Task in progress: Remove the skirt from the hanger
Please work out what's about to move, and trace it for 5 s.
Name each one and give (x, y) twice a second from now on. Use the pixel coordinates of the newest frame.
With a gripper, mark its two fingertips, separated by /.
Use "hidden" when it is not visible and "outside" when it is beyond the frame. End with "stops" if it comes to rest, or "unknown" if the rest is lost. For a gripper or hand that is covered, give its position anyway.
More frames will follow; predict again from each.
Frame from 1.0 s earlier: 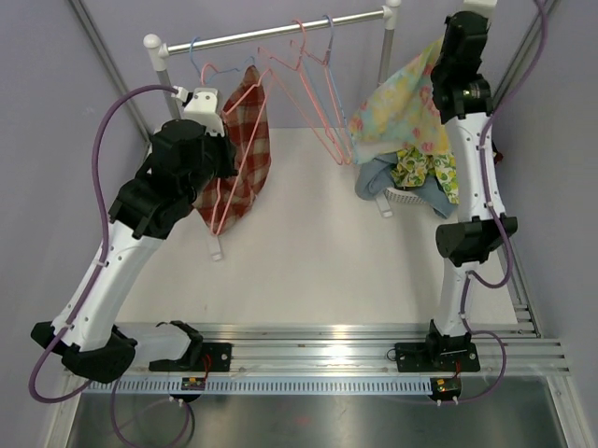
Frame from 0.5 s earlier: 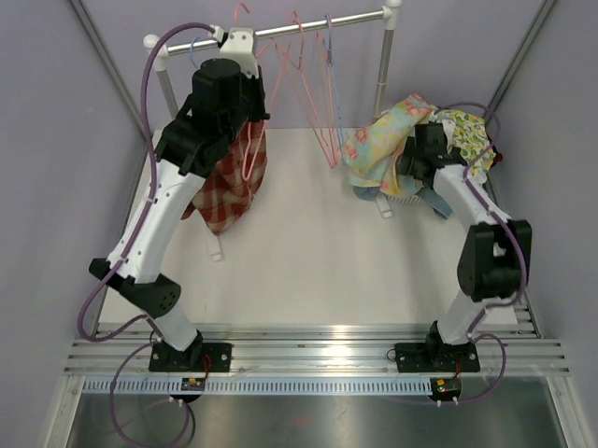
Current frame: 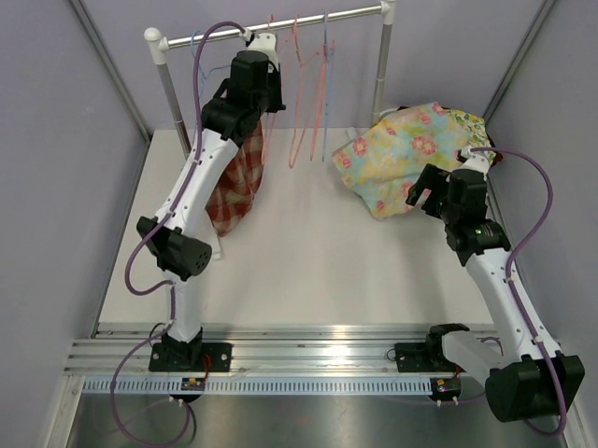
red plaid skirt: (233, 161) (227, 159) (227, 156) (227, 154) (228, 162) (232, 184) (225, 201) (223, 196) (237, 194) (292, 241) (372, 227)
pink wire hanger: (269, 93) (266, 99) (269, 98) (272, 98) (278, 99) (276, 101) (278, 105) (273, 105) (268, 106) (283, 101) (282, 99)
blue wire hanger: (209, 105) (207, 107) (208, 109) (209, 110) (212, 111) (218, 112) (215, 114) (212, 114) (208, 115) (199, 114) (202, 118)
robot's left gripper: (278, 94)/(278, 94) (264, 100)/(281, 100) (202, 103)/(231, 101) (197, 123)/(222, 122) (212, 125)/(212, 125) (216, 118)/(216, 118) (215, 117)/(215, 117) (212, 119)/(212, 119) (204, 118)/(204, 118) (191, 113)/(191, 113) (194, 122)/(194, 122)
robot's right gripper: (412, 189)/(443, 200) (410, 195)/(441, 207) (416, 202)/(449, 214) (417, 207)/(450, 220) (413, 210)/(430, 216) (293, 205)/(326, 193) (196, 244)/(233, 222) (196, 253)/(232, 230) (238, 250)/(238, 250) (340, 276)/(340, 276) (430, 158)/(430, 158)

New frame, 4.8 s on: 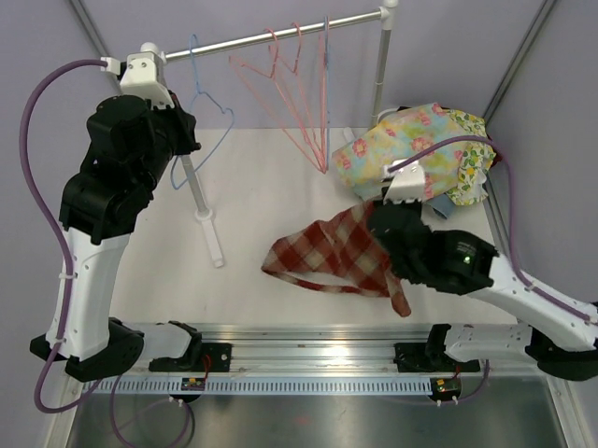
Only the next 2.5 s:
red plaid skirt: (343, 254) (429, 173) (422, 163) (429, 172) (434, 177) (434, 177)
pastel floral garment: (402, 159) (399, 160) (385, 166) (382, 174) (380, 178) (380, 178)
blue wire hanger: (200, 118) (206, 119) (218, 101) (221, 99) (235, 94) (239, 99)
robot's left gripper: (193, 118)/(193, 118) (201, 123)/(201, 123) (216, 105)/(216, 105) (233, 114)/(233, 114) (208, 145)/(246, 140) (175, 222)/(212, 218)
robot's right gripper: (390, 199)/(391, 199) (483, 54)/(483, 54) (434, 89)/(450, 95) (434, 155)/(466, 174) (440, 173)/(472, 192) (430, 208)/(459, 220)

